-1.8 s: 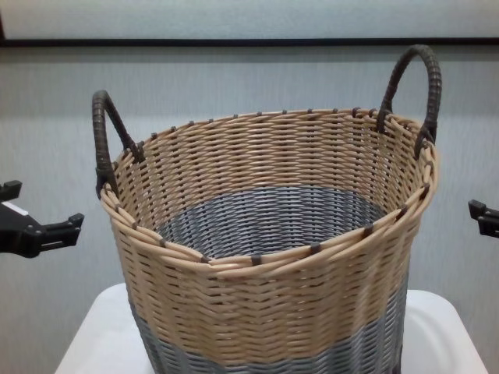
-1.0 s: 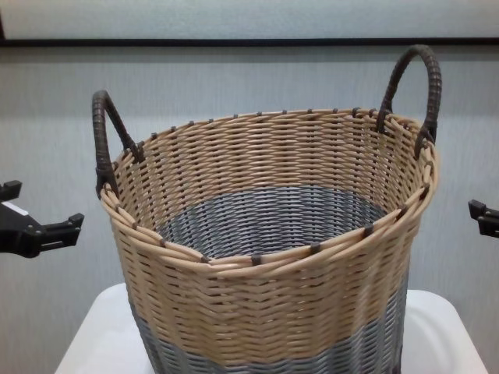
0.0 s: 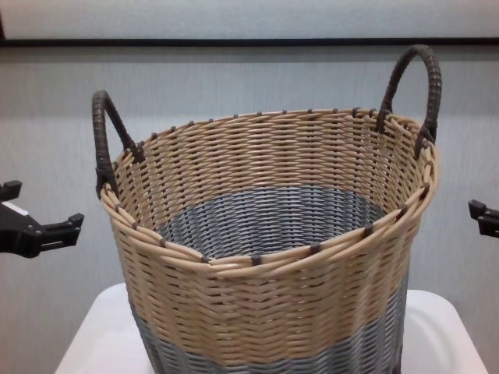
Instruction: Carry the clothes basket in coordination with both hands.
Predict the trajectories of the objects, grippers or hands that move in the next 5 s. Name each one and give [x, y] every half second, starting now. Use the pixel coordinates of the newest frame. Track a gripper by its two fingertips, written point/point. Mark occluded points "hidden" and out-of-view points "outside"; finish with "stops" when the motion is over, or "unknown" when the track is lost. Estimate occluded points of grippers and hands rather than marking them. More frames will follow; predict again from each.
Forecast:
robot's left gripper: [17, 172]/[75, 203] [2, 179]/[58, 212] outside/[38, 193] outside/[31, 126] [2, 77]/[53, 94] [42, 94]/[90, 107] [58, 117]/[105, 128] [72, 115]/[119, 125] [86, 109]/[132, 118] [93, 105]/[138, 112] [94, 107]/[138, 114]
robot's right gripper: [469, 204]/outside [483, 199]/outside [495, 165]/outside [486, 121]/outside [466, 120]/outside [447, 102]/[497, 100] [424, 92]/[473, 90] [409, 93]/[458, 90] [403, 96]/[453, 93] [396, 94]/[445, 91] [390, 87]/[440, 85]

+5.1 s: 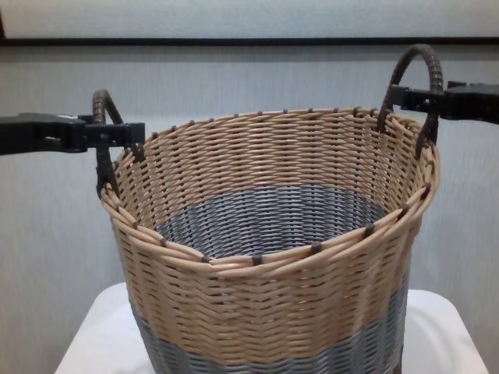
robot's left gripper: [94, 108]/[138, 115] [99, 107]/[143, 113] [107, 102]/[150, 109] [106, 102]/[149, 109] [105, 102]/[148, 109] [104, 102]/[148, 109] [104, 102]/[148, 109] [106, 103]/[147, 109] [112, 103]/[141, 108] [117, 105]/[132, 107] [118, 104]/[128, 105]
robot's right gripper: [389, 86]/[438, 84] [381, 77]/[430, 75] [378, 70]/[426, 69] [379, 71]/[427, 69] [379, 70]/[428, 68] [376, 66]/[425, 65] [373, 64]/[422, 65] [376, 64]/[419, 65] [384, 64]/[412, 64] [394, 65]/[406, 65] [397, 64]/[405, 64]

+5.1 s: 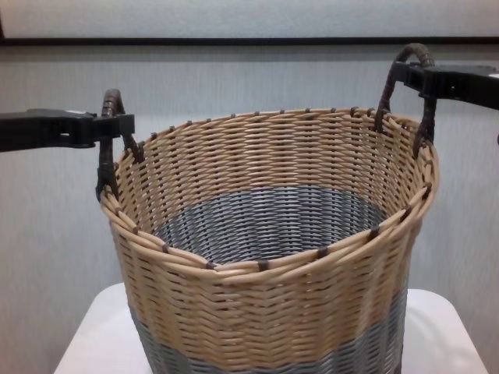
woven clothes basket: [269, 241] [262, 219] [221, 200] [219, 198] [230, 201] [234, 203] stops
robot's left gripper: [118, 101]/[127, 103] [116, 54]/[124, 56] outside outside/[109, 1] stops
robot's right gripper: [397, 61]/[405, 61] [392, 29]/[400, 28] [382, 11]/[390, 11] [385, 11]/[394, 11] stops

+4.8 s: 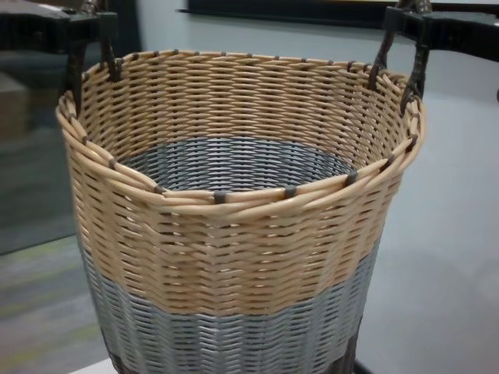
woven clothes basket: [235, 203] [235, 203] [231, 213] [227, 224] [224, 234] [215, 248] [209, 257] [203, 266] [196, 280] [191, 284] [192, 284]
robot's left gripper: [102, 1]/[111, 3] [102, 1]/[111, 3] [102, 1]/[111, 3] [100, 19]/[108, 21] [94, 58]/[102, 60] [89, 89]/[97, 91] [88, 107]/[96, 109] [86, 126]/[94, 128] [80, 161]/[88, 162] [78, 178]/[86, 180] [77, 177]/[90, 180]
robot's right gripper: [389, 10]/[397, 10] [389, 10]/[397, 10] [389, 10]/[397, 10] [384, 18]/[392, 18] [366, 52]/[373, 51] [348, 79]/[356, 79] [339, 98]/[347, 97] [330, 120]/[338, 119] [324, 144]/[332, 143] [321, 155]/[329, 154] [320, 155]/[330, 154]

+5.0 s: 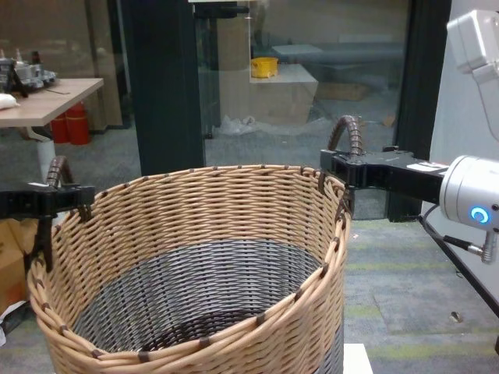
woven clothes basket: [192, 284] [192, 285] [191, 285] [188, 286] [187, 286] [185, 287] [183, 287] [144, 287] [96, 288] [43, 291] hidden
robot's left gripper: [77, 177]/[90, 180] [71, 176]/[101, 181] [61, 174]/[105, 180] [44, 170]/[95, 171] [19, 144]/[76, 143] [27, 51]/[84, 56] [29, 23]/[86, 29] [28, 37]/[85, 43] [27, 41]/[85, 47] stops
robot's right gripper: [320, 155]/[330, 154] [311, 155]/[336, 151] [306, 156]/[347, 150] [316, 156]/[361, 149] [330, 130]/[376, 125] [351, 70]/[398, 73] [356, 55]/[404, 61] [352, 62]/[400, 66] stops

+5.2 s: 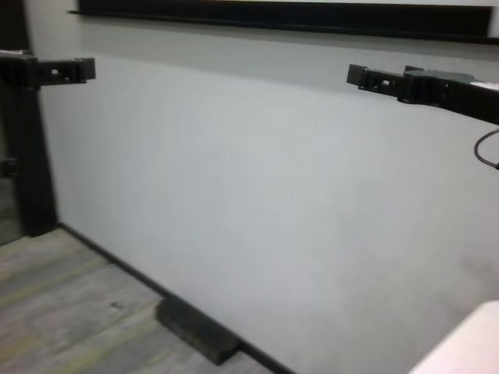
robot's left gripper: [27, 43]/[85, 50] [27, 43]/[85, 50] [27, 43]/[85, 50] [27, 44]/[85, 50] [27, 43]/[85, 50] [27, 43]/[85, 50] [35, 52]/[92, 59] [91, 141]/[137, 146] [134, 210]/[176, 216] [132, 215]/[175, 221] [131, 214]/[174, 220]
robot's right gripper: [351, 66]/[398, 69] [351, 66]/[398, 69] [351, 66]/[398, 69] [351, 66]/[398, 69] [351, 66]/[398, 69] [351, 66]/[398, 69] [351, 66]/[398, 70] [355, 123]/[401, 124] [370, 185]/[413, 186] [376, 192]/[418, 195] [375, 191]/[418, 194]

